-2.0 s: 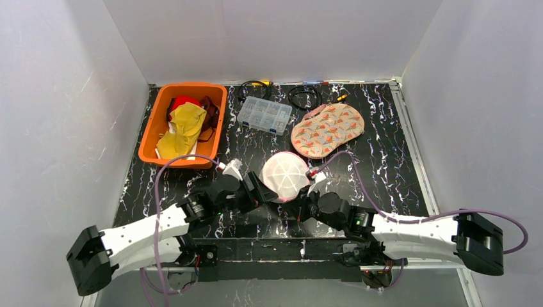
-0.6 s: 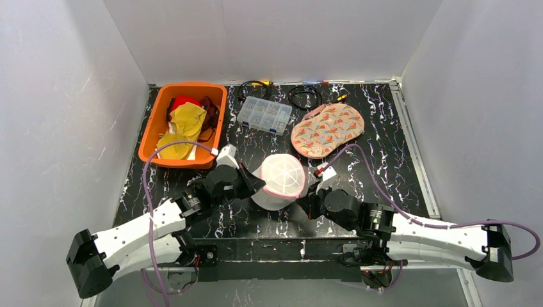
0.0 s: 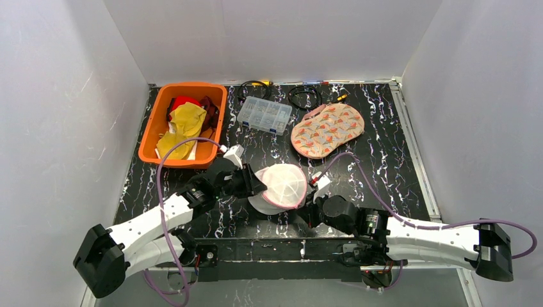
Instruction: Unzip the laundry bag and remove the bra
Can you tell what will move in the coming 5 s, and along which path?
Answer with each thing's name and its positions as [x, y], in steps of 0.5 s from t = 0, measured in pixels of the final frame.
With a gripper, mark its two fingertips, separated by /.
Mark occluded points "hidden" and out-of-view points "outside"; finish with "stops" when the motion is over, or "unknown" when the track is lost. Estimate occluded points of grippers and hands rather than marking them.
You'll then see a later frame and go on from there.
robot's left gripper: [260, 187]/[266, 187] [253, 199]/[269, 194] [257, 213]/[272, 204] [257, 205]/[263, 201] [260, 198]/[261, 197] [266, 186]/[267, 185] [271, 180]/[275, 179] [249, 194]/[264, 188] [257, 210]/[270, 203] [258, 203]/[264, 200] [258, 199]/[259, 198]
robot's right gripper: [296, 210]/[296, 210] [286, 208]/[286, 208] [275, 213]/[275, 213] [271, 216]/[271, 216] [279, 211]/[279, 211] [295, 203]/[295, 203] [293, 209]/[293, 209] [281, 210]/[281, 210] [270, 213]/[270, 213] [268, 216]/[268, 216] [275, 212]/[275, 212]

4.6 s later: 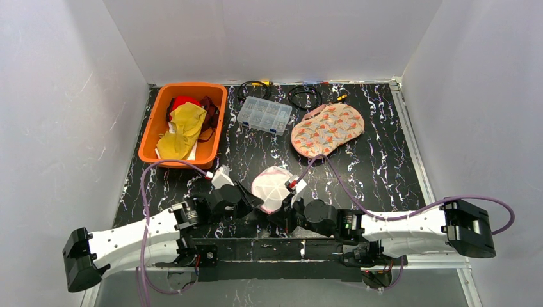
robot's left gripper: [259, 202]/[262, 200] [258, 196]/[259, 195] [263, 180]/[264, 179] [251, 189]/[268, 185] [254, 208]/[273, 203] [258, 208]/[272, 200] [262, 197]/[263, 197] [264, 182]/[265, 182] [264, 187]/[276, 181] [248, 203]/[264, 193] [258, 212]/[275, 200]
robot's right gripper: [268, 216]/[268, 216] [279, 209]/[279, 209] [294, 204]/[294, 204] [287, 212]/[287, 212] [278, 211]/[278, 211] [270, 215]/[270, 215] [272, 214]/[272, 214] [289, 200]/[289, 200] [295, 205]/[295, 205] [284, 208]/[284, 208] [276, 210]/[276, 210]

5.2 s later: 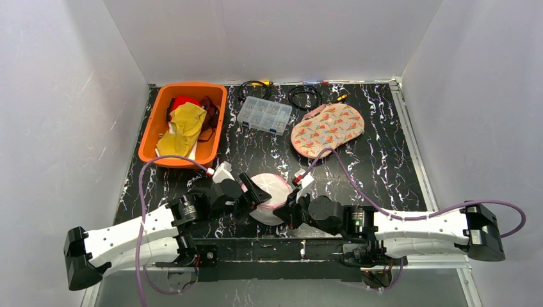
white mesh laundry bag with pink trim: [269, 198] [270, 200] [271, 202] [271, 202] [273, 200] [269, 189] [266, 183] [266, 182] [260, 191] [262, 197] [268, 199]
robot's left gripper: [257, 206]/[270, 195] [260, 196]/[261, 195] [260, 195]/[261, 194] [260, 196]/[261, 195] [264, 194]/[265, 194] [263, 185]/[264, 185] [262, 178]/[262, 178] [264, 180]/[264, 180] [231, 187]/[248, 181] [193, 182]/[214, 176] [218, 200]/[241, 198]
robot's right gripper: [274, 210]/[274, 210] [276, 209]/[276, 209] [284, 206]/[284, 206] [286, 205]/[286, 205] [279, 210]/[294, 204] [283, 203]/[296, 203] [277, 189]/[288, 194] [277, 183]/[278, 184] [271, 177]/[271, 177] [257, 180]/[257, 180] [288, 198]/[295, 193]

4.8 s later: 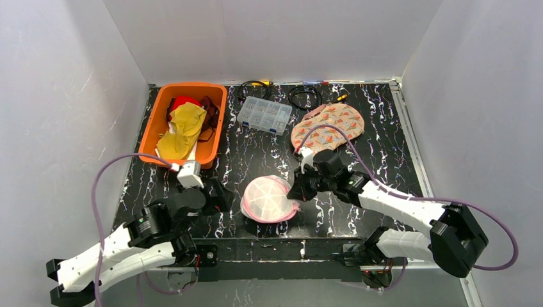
robot's left gripper: [212, 196]/[235, 192] [223, 200]/[244, 198] [226, 200]/[245, 198] [232, 206]/[237, 205] [242, 204]/[244, 204] [252, 200]/[254, 200] stops
robot's right gripper: [287, 196]/[288, 195] [294, 184]/[309, 175] [264, 196]/[277, 184] [263, 202]/[277, 190] [252, 209]/[269, 194] [252, 203]/[270, 188] [264, 201]/[281, 189] [291, 187]/[309, 180] [275, 195]/[298, 182] [269, 190]/[281, 178] [276, 183]/[277, 182]

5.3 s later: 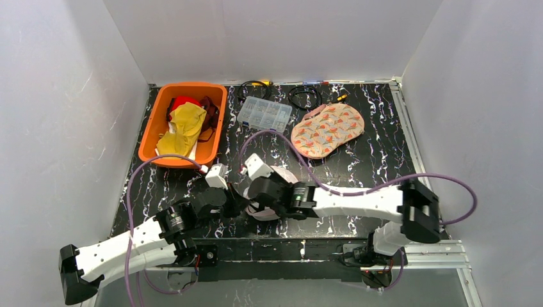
white mesh laundry bag with pink trim: [272, 193] [272, 189] [275, 184] [275, 184] [275, 184] [275, 185] [273, 178] [273, 170] [280, 174] [276, 177] [274, 177]
white bra with black straps: [266, 202] [266, 195] [268, 188] [271, 188] [272, 188] [272, 188] [268, 179] [270, 167] [282, 171] [265, 181] [264, 181]
robot's left gripper: [248, 200]/[249, 200] [243, 182]/[244, 182] [234, 196]/[252, 190] [239, 165]/[264, 174] [253, 160]/[269, 180] [266, 165]/[271, 175] [263, 160]/[264, 161] [260, 144]/[262, 145] [266, 150]/[268, 150] [254, 178]/[256, 179] [242, 182]/[244, 182]
robot's right gripper: [273, 179]/[273, 179] [288, 147]/[288, 147] [312, 170]/[312, 170] [304, 179]/[304, 179] [303, 182]/[303, 182] [304, 183]/[304, 183] [303, 184]/[316, 174] [307, 172]/[327, 167] [316, 170]/[335, 168] [293, 192]/[309, 184] [272, 189]/[288, 180]

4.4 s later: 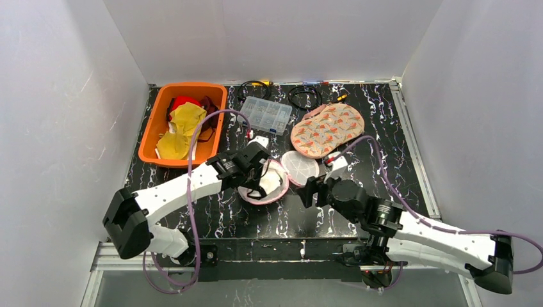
white mesh laundry bag with pink trim: [277, 177] [274, 177] [272, 177] [271, 177] [273, 179] [278, 183] [284, 188] stops
white bra with black straps: [266, 181] [264, 181] [263, 181] [263, 182] [267, 183] [273, 188] [278, 192] [276, 194] [271, 196] stops
robot's left gripper: [254, 181]/[255, 182] [243, 181]/[246, 181] [236, 183]/[239, 183] [235, 185]/[238, 186] [241, 184]/[243, 184] [253, 185]/[255, 185] [246, 186]/[261, 188] [247, 199]/[262, 198] [252, 202]/[253, 202] stops
robot's right gripper: [297, 189]/[314, 182] [275, 191]/[291, 181] [278, 181]/[295, 176] [279, 183]/[292, 185] [291, 180]/[291, 180] [305, 207]/[314, 207] [295, 188]/[309, 182] [278, 198]/[288, 189] [273, 207]/[289, 189] [274, 209]/[288, 191] [280, 194]/[286, 189]

